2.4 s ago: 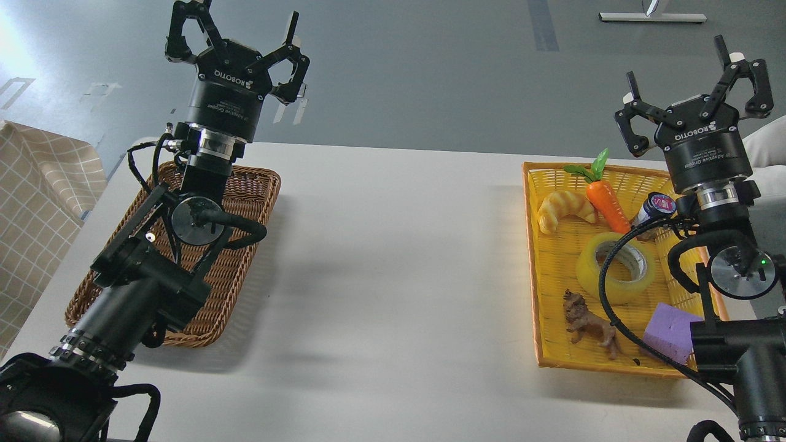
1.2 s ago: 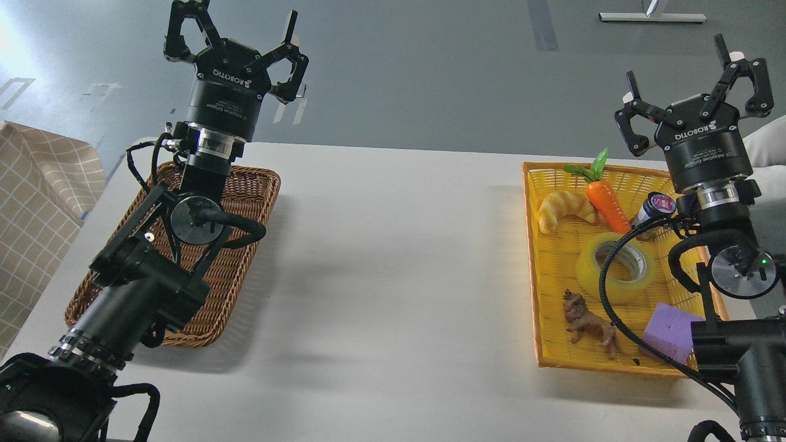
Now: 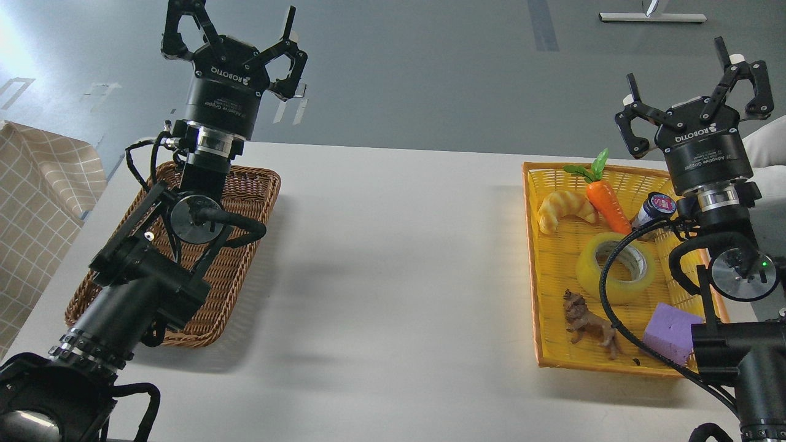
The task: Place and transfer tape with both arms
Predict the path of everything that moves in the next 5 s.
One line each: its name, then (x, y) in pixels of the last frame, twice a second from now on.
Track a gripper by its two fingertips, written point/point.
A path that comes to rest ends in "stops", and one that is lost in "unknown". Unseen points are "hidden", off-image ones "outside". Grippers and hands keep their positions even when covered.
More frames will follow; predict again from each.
robot's right gripper: (720, 39)/(638, 71) (720, 40)/(638, 73) (720, 40)/(638, 72) (720, 40)/(638, 73) (725, 39)/(642, 72) (727, 37)/(644, 71) (728, 41)/(647, 78) (725, 46)/(660, 100) (657, 91)/(649, 143) (652, 122)/(675, 162) (637, 179)/(686, 187)

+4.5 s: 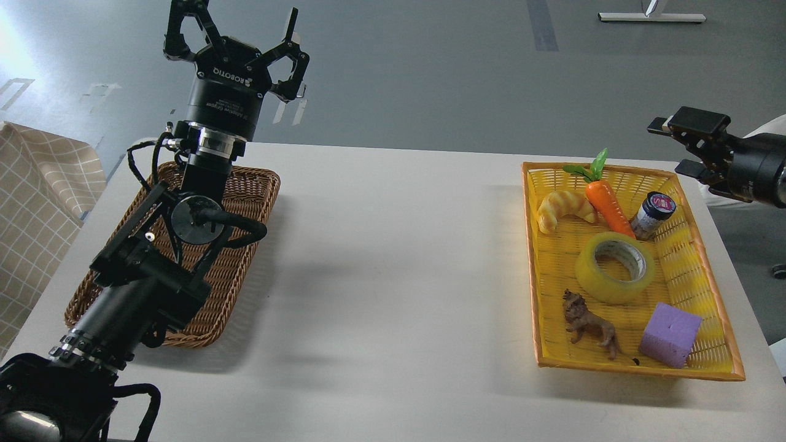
yellow tape roll: (615, 268) (615, 268) (615, 268) (615, 268) (615, 268) (616, 266) (615, 244) (615, 203) (573, 160) (480, 160) (443, 189)
robot's left gripper: outside/(287, 9) outside/(285, 10) outside/(280, 8) outside/(278, 7) outside/(278, 8) outside/(278, 11) outside/(279, 10) outside/(276, 8) outside/(281, 10) outside/(277, 7) outside/(271, 8)
robot's right gripper: (654, 119)/(675, 161) (637, 177)/(685, 186) (627, 236)/(679, 229) (623, 254)/(672, 246) (619, 264)/(656, 259) (636, 272)/(640, 271) (631, 260)/(631, 260) (642, 198)/(642, 198) (595, 150)/(595, 150) (506, 151)/(506, 151) (434, 185)/(434, 185)

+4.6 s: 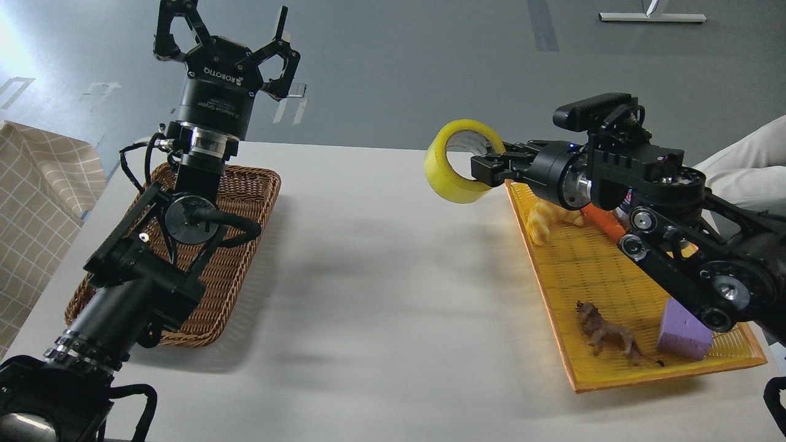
yellow tape roll: (464, 161) (439, 194) (414, 228) (399, 253) (403, 255) stops
robot's left gripper: outside/(276, 7) outside/(271, 8) outside/(272, 9) outside/(274, 10) outside/(275, 11) outside/(271, 10) outside/(275, 13) outside/(269, 14) outside/(275, 18) outside/(279, 18) outside/(322, 48)
robot's right gripper: (492, 151)/(492, 151) (427, 193)/(427, 193) (413, 231)/(413, 231) (416, 242)/(416, 242) (410, 249)/(430, 241) (394, 248)/(431, 233) (404, 172)/(450, 160) (498, 5)/(524, 34) outside outside/(712, 36) outside/(722, 45)

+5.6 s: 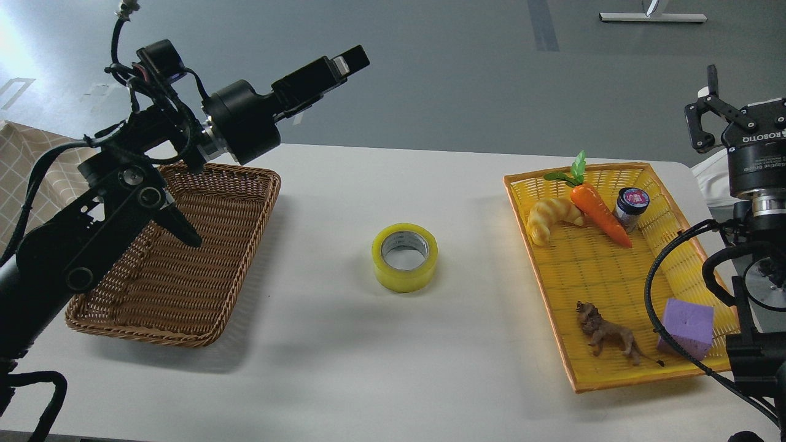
yellow tape roll: (405, 258) (405, 258) (405, 258) (405, 258) (405, 258) (404, 259) (399, 263) (385, 221) (340, 165) (239, 166) (198, 222)
robot's left gripper: (371, 68)/(349, 80) (399, 190)/(360, 165) (417, 215)/(381, 181) (412, 236)/(379, 204) (406, 242)/(373, 215) (397, 250)/(371, 229) (383, 246)/(383, 246) (409, 219)/(409, 219) (320, 146)/(320, 146) (223, 146)/(223, 146) (180, 203)/(180, 203)
robot's right gripper: outside/(721, 63) outside/(716, 72) outside/(713, 80) outside/(712, 88) outside/(711, 89) outside/(711, 90) outside/(710, 93) outside/(706, 94) outside/(705, 96) outside/(704, 97) outside/(700, 99)

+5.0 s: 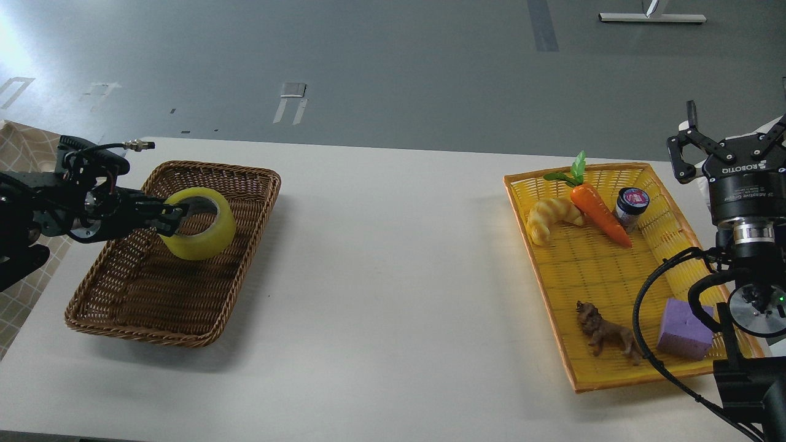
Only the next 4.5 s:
yellow tape roll: (196, 223) (183, 239) (178, 247) stops
robot's left gripper: (180, 205)/(180, 205) (165, 224)/(165, 224) (161, 230)/(161, 230) (175, 235)/(144, 223) (184, 199)/(149, 191) outside/(184, 17) outside outside/(324, 29) outside/(297, 6) outside/(296, 23)
robot's right gripper: outside/(699, 99) (785, 81)/(697, 102) (785, 81)/(697, 102) (785, 81)/(697, 102) (785, 81)/(698, 102) outside/(704, 93) outside/(735, 36) outside/(716, 29) outside/(682, 34) (699, 14)/(623, 54)

